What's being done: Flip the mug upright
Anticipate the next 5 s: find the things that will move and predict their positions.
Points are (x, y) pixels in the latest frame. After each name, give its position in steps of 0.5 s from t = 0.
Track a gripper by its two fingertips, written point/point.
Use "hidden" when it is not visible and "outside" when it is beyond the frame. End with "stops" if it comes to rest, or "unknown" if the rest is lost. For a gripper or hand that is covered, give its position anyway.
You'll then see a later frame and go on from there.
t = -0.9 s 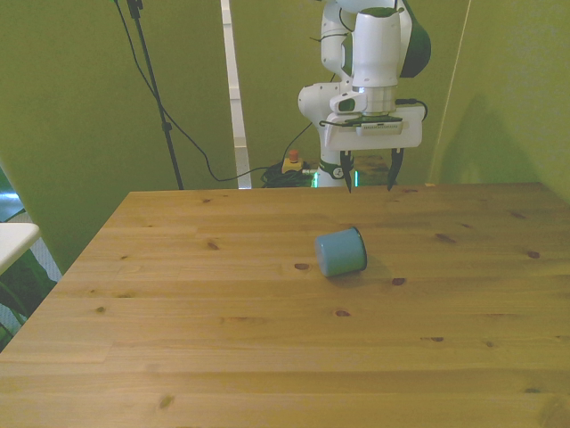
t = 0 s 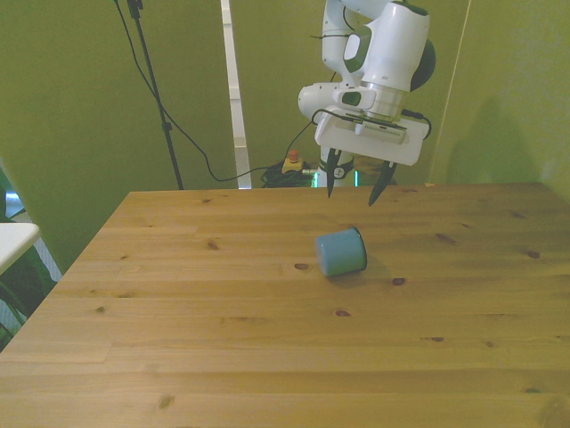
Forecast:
blue enamel mug: (341, 252) (341, 252) (341, 252) (341, 252) (341, 252) (340, 251) (336, 249) (330, 250) (329, 233) (338, 227) (342, 246)
gripper: (330, 194)/(368, 202) (340, 202)/(376, 217) (341, 210)/(369, 232) (326, 210)/(349, 238) (319, 210)/(340, 240) (319, 212)/(338, 239) (321, 218)/(333, 235) (326, 226)/(327, 227) (327, 212)/(327, 212) (329, 203)/(329, 203) (323, 229)/(323, 229)

